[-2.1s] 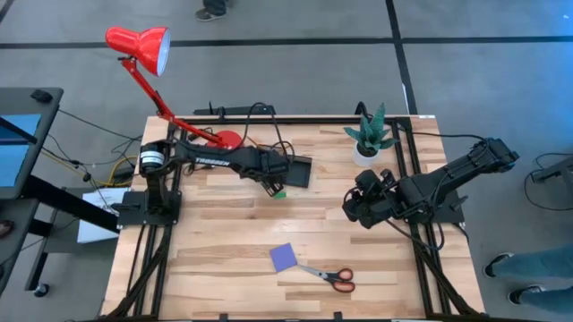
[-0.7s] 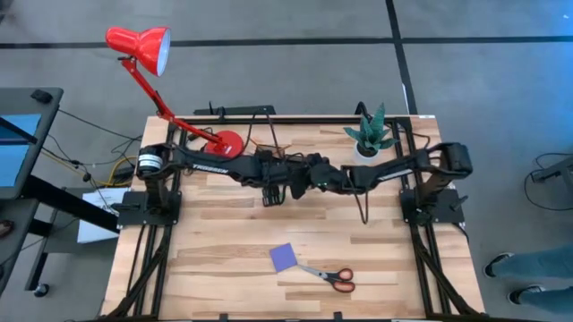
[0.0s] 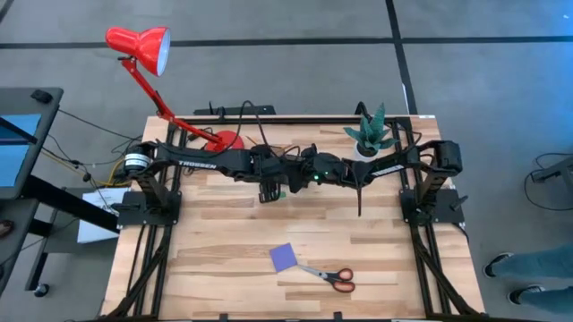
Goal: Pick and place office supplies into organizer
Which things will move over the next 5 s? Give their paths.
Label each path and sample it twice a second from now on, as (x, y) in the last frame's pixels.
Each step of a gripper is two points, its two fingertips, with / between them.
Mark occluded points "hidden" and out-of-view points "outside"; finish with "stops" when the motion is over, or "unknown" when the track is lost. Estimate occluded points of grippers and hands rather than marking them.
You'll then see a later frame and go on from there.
robot's right gripper: (281, 170)/(284, 167) (278, 169)/(281, 166) (280, 165)/(283, 162) (273, 167)/(276, 164) (282, 164)/(286, 161) (279, 166)/(283, 163) (273, 167)/(277, 163) (278, 168)/(282, 164) (278, 173)/(282, 168) (279, 178)/(282, 173) (275, 182)/(278, 177)

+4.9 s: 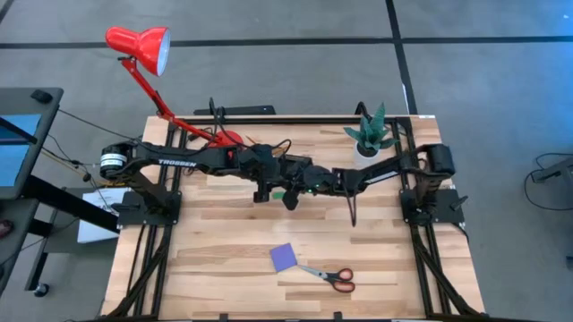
green eraser: (279, 195) (279, 195) (279, 195) (279, 195) (279, 195) (279, 195) (279, 195) (279, 195) (273, 198) (269, 199) (268, 200)
robot's left gripper: (281, 172)/(280, 185) (273, 162)/(274, 174) (271, 162)/(273, 173) (266, 188)/(269, 199) (259, 198)/(263, 209) (264, 191)/(268, 201) (264, 201)/(266, 210) (266, 195)/(268, 206) (278, 191)/(281, 201) (275, 193)/(279, 204) (274, 196)/(277, 206)
robot's right gripper: (276, 182)/(279, 177) (273, 170)/(276, 166) (274, 171)/(277, 167) (291, 207)/(294, 201) (298, 210)/(301, 204) (298, 203)/(301, 198) stops

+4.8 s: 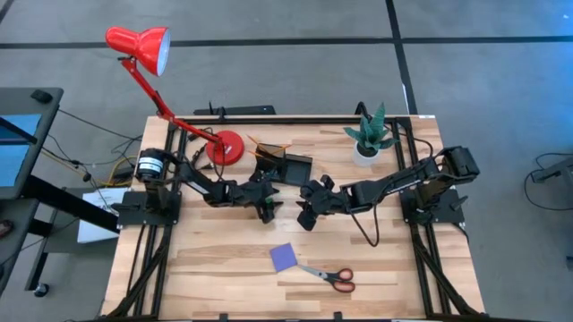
robot's left gripper: (275, 195)/(279, 205) (270, 197)/(273, 207) (264, 198)/(268, 209) (264, 201)/(265, 204) (267, 200)/(267, 201) (267, 179)/(267, 179) (265, 191)/(266, 193) (260, 193)/(264, 204) (261, 188)/(267, 201) (261, 191)/(267, 203) (256, 183)/(263, 195)

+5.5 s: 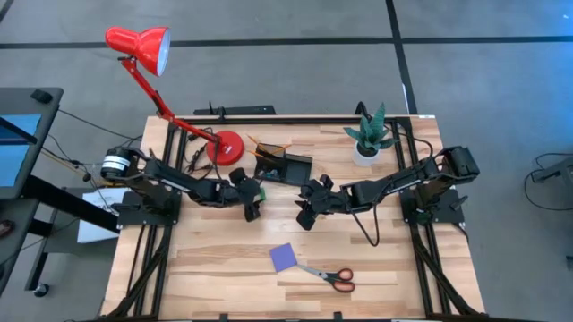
green eraser: (262, 194) (262, 194) (262, 194) (262, 193) (263, 191) (265, 188) (271, 174) hidden hidden hidden hidden
robot's left gripper: (258, 185)/(263, 198) (261, 185)/(266, 197) (260, 188)/(266, 199) (257, 189)/(263, 200) (259, 193)/(261, 196) (269, 188)/(270, 190) (269, 169)/(270, 171) (269, 170)/(272, 172) stops

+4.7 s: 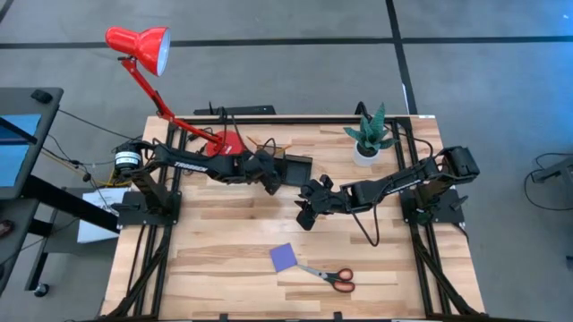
purple sticky note pad: (283, 258) (283, 258) (283, 258) (283, 258) (283, 258) (283, 258) (283, 258) (284, 243) (284, 229) (284, 220) (283, 220)
robot's left gripper: (268, 167)/(275, 174) (268, 168)/(276, 175) (265, 168)/(273, 174) (263, 169)/(275, 175) (268, 170)/(279, 177) (261, 167)/(272, 180) (249, 202)/(259, 217) (247, 204)/(257, 219) (247, 204)/(256, 219) (247, 210)/(256, 226) (255, 206)/(265, 219)
robot's right gripper: (295, 202)/(298, 197) (295, 202)/(298, 197) (295, 202)/(298, 197) (295, 202)/(298, 197) (298, 203)/(301, 198) (301, 236)/(302, 229) (285, 260)/(285, 253) (284, 259)/(284, 252) (280, 228)/(282, 222) (285, 221)/(287, 214) (284, 212)/(287, 207)

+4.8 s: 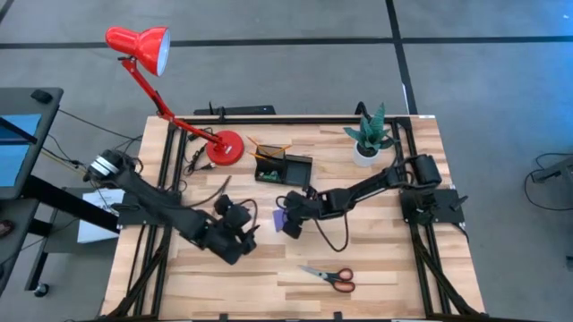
purple sticky note pad: (284, 220) (283, 220) (282, 220) (281, 220) (281, 219) (285, 204) (290, 184) (295, 165) (297, 166) (295, 174) (294, 177)
robot's left gripper: (250, 210)/(259, 225) (262, 210)/(271, 223) (266, 208)/(274, 222) (265, 214)/(273, 227) (269, 216)/(274, 226) (272, 214)/(274, 218) (281, 189)/(282, 191) (263, 171)/(265, 173) (255, 180)/(257, 183) stops
robot's right gripper: (285, 214)/(287, 208) (289, 216)/(293, 208) (285, 221)/(289, 213) (285, 221)/(288, 215) (282, 219)/(284, 215) (284, 214)/(284, 214) (304, 187)/(304, 187) (303, 164)/(303, 164) (304, 165)/(304, 165) (302, 173)/(303, 172) (299, 175)/(303, 170)

